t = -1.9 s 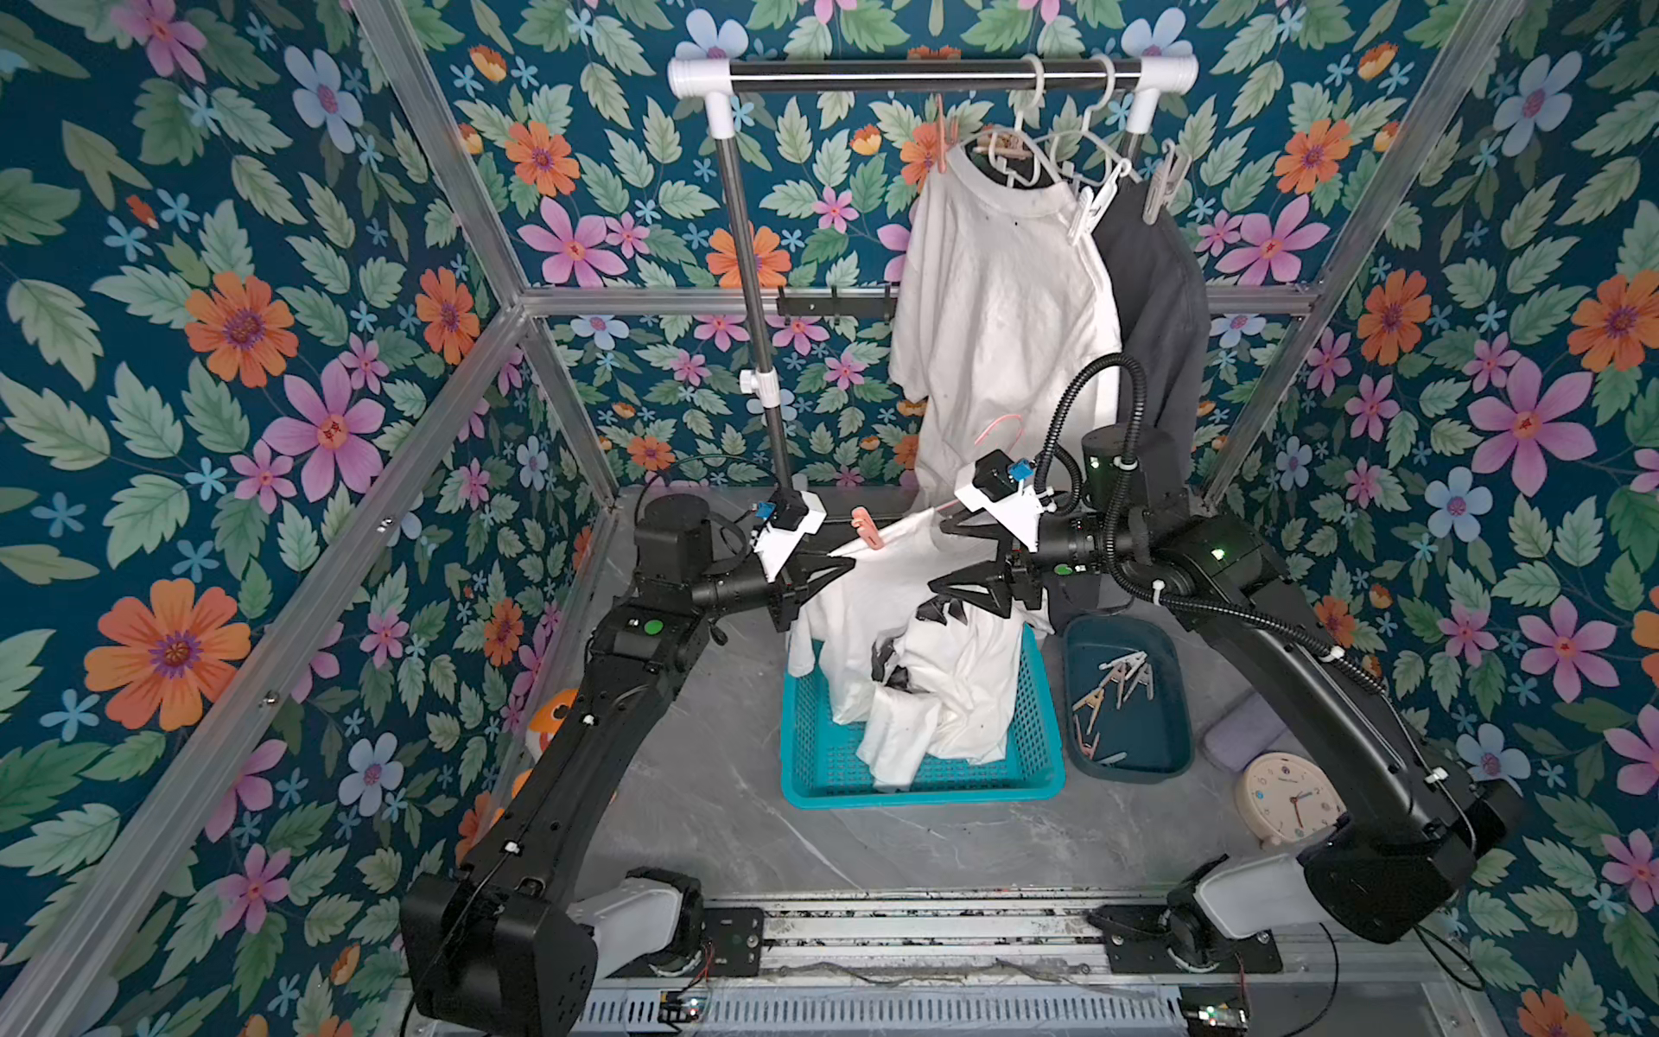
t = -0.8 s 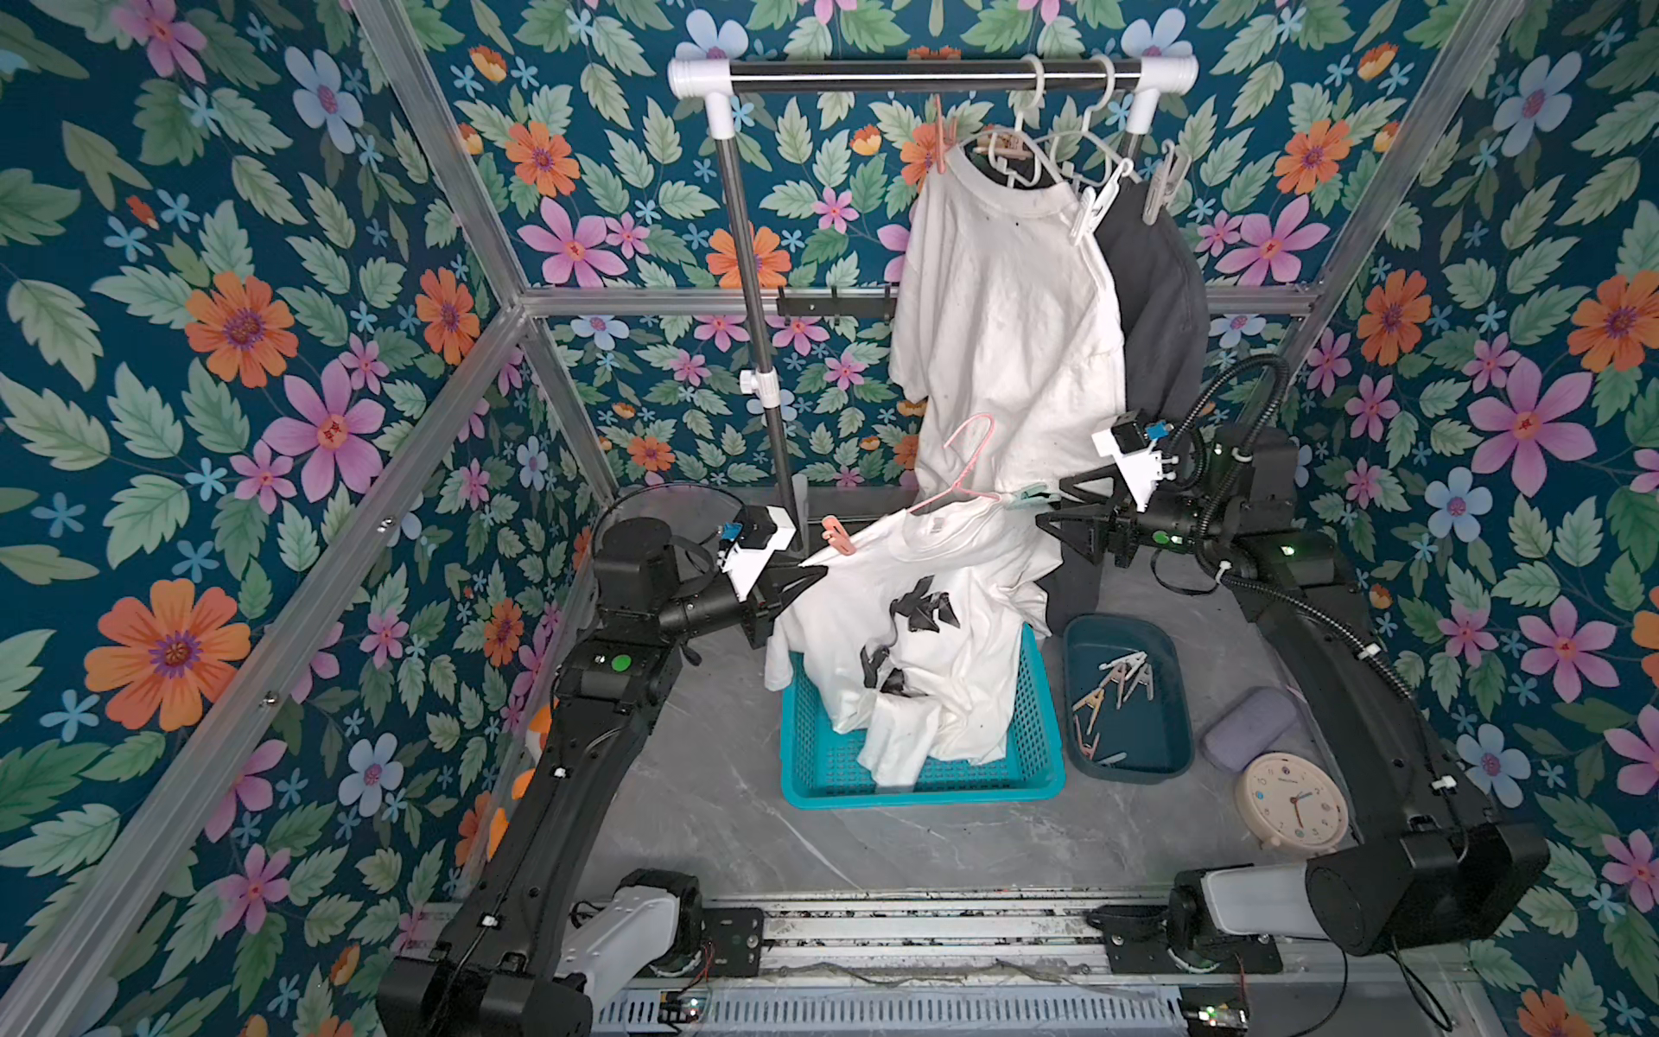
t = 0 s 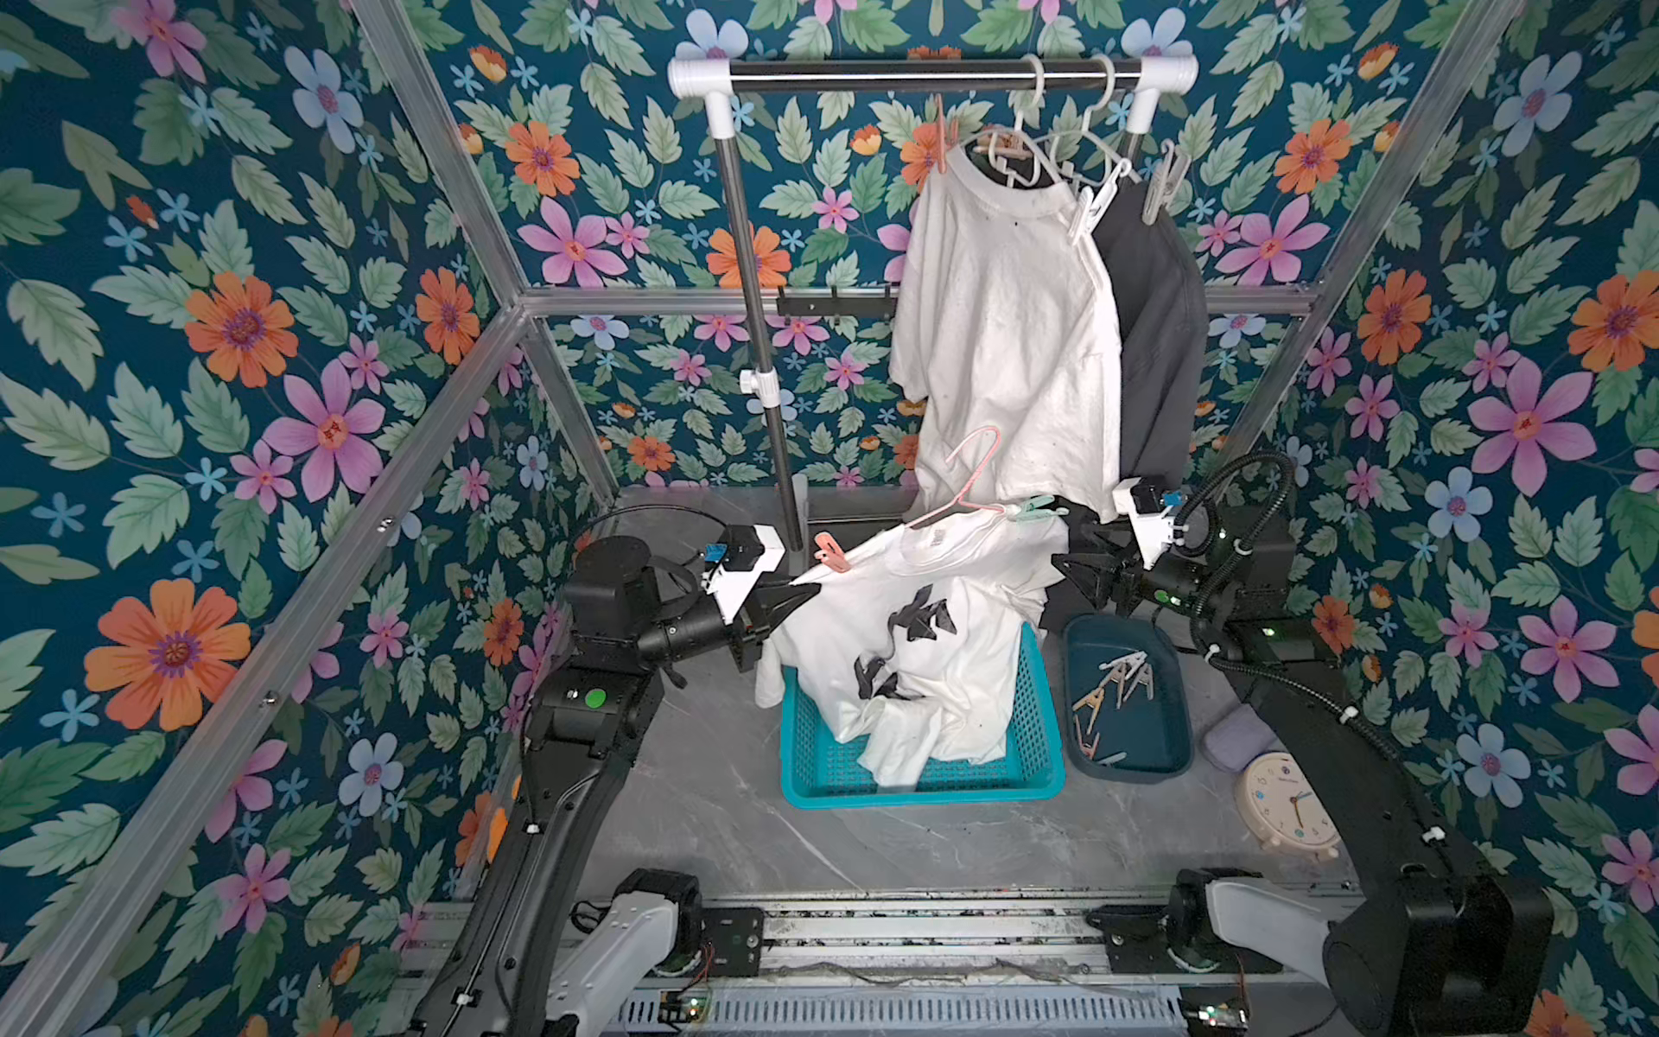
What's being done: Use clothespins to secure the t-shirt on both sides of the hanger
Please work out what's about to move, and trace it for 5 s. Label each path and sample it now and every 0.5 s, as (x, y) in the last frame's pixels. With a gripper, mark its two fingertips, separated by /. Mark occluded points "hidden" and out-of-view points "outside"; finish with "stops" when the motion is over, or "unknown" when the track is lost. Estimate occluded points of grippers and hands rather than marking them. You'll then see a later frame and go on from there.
white t-shirt with black print: (912, 633) (912, 638) (913, 635) (915, 632) (915, 627) (915, 627) (928, 614) (950, 586) (962, 548) (954, 502) (945, 453)
pink hanger: (946, 508) (943, 513) (943, 502) (938, 494) (930, 484) (922, 483) (935, 462) (959, 421) (952, 360) (947, 269) (938, 205)
salmon clothespin: (829, 552) (829, 557) (829, 544) (826, 539) (812, 526) (802, 512) (831, 478) (882, 419) (867, 363) (861, 274) (854, 211)
mint green clothespin: (1034, 503) (1032, 513) (1048, 509) (1052, 516) (1047, 516) (1040, 534) (1044, 519) (1055, 478) (1045, 419) (1042, 339) (1028, 282)
robot's left gripper: (817, 581)/(819, 585) (815, 589)/(817, 592) (818, 576)/(820, 580) (818, 571)/(820, 574) (803, 555)/(814, 571) (778, 528)/(828, 585) (773, 530)/(824, 585) (725, 508)/(792, 545) (708, 498)/(781, 532) stops
robot's right gripper: (1054, 556)/(1082, 529) (1038, 525)/(1060, 497) (1033, 534)/(1045, 504) (1036, 530)/(1041, 511) (1038, 533)/(1039, 530) (1037, 557)/(1037, 555) (1029, 572)/(1030, 570) (1041, 521)/(1042, 520) (1055, 447)/(1058, 446) (1042, 377)/(1045, 376) (1032, 308)/(1035, 308)

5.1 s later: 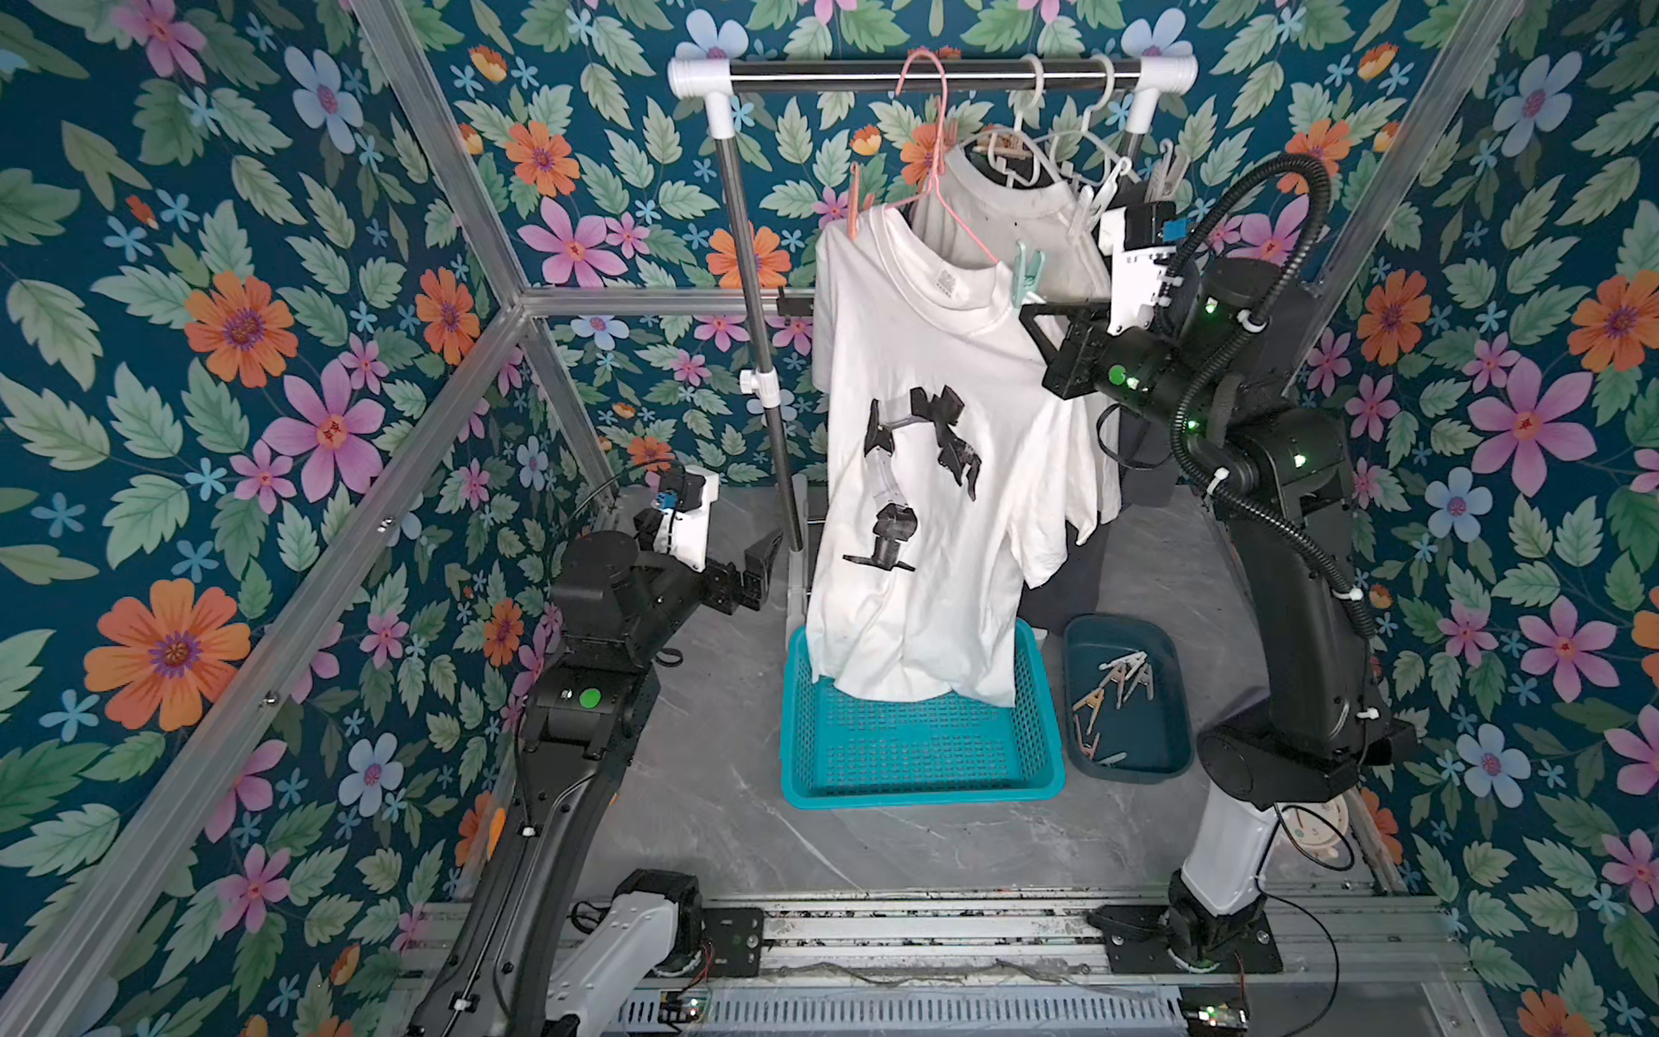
white t-shirt with black print: (943, 443) (933, 443) (931, 412) (928, 407) (912, 430) (894, 440) (891, 436) (889, 435) (887, 431) (884, 417) (879, 395)
pink hanger: (936, 194) (928, 197) (929, 161) (918, 161) (892, 194) (869, 203) stops
salmon clothespin: (853, 200) (845, 194) (845, 149) (845, 143) (818, 180) (795, 195) stops
mint green clothespin: (1024, 272) (1021, 283) (1021, 259) (998, 246) (970, 272) (947, 283) (961, 275) (960, 274) (968, 273) (962, 275) (950, 282)
robot's right gripper: (1026, 309)/(1029, 308) (1024, 317)/(1027, 316) (1032, 282)/(1035, 282) (998, 278)/(1001, 277) (971, 314)/(974, 313) (927, 336)/(959, 324) (944, 492)/(1001, 459) (929, 587)/(977, 565) (904, 554)/(945, 541) (866, 453)/(901, 441) (853, 476)/(906, 452)

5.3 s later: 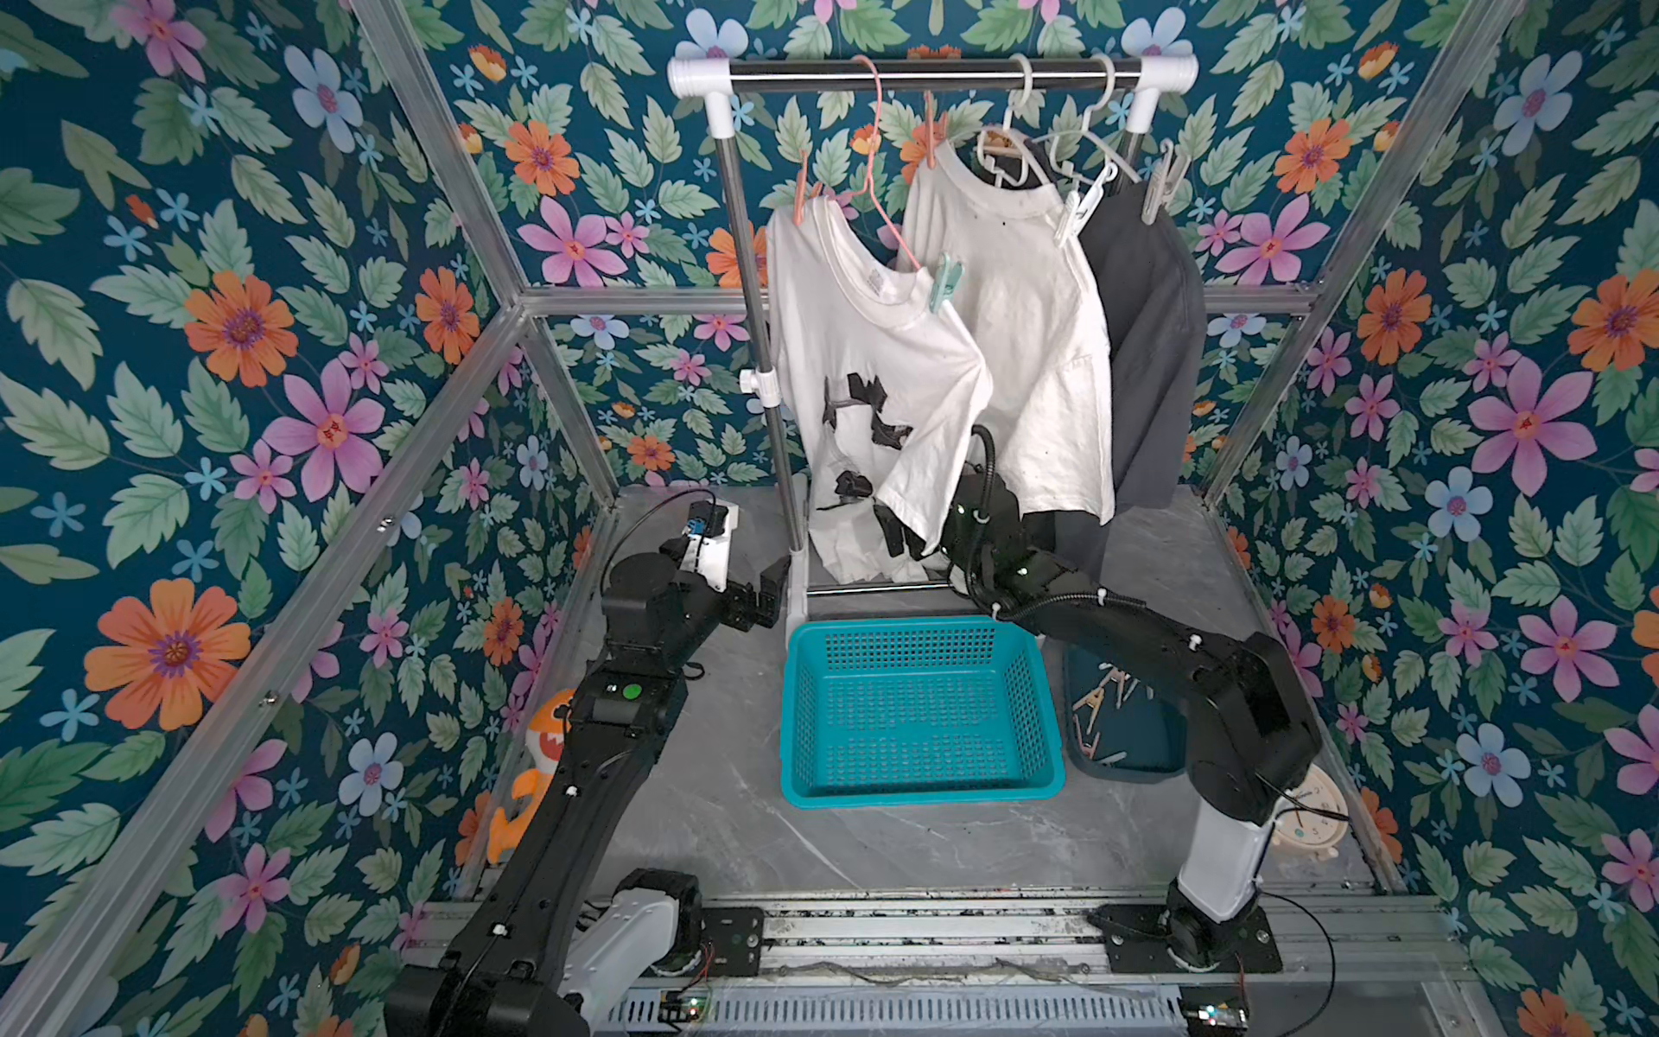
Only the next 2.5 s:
robot's left gripper: (718, 536)/(787, 559) (679, 575)/(748, 585) (666, 639)/(729, 639) (651, 628)/(716, 621) stops
robot's right gripper: (879, 508)/(935, 482) (973, 590)/(1037, 563) (1104, 625)/(1174, 627) (1116, 635)/(1182, 641) stops

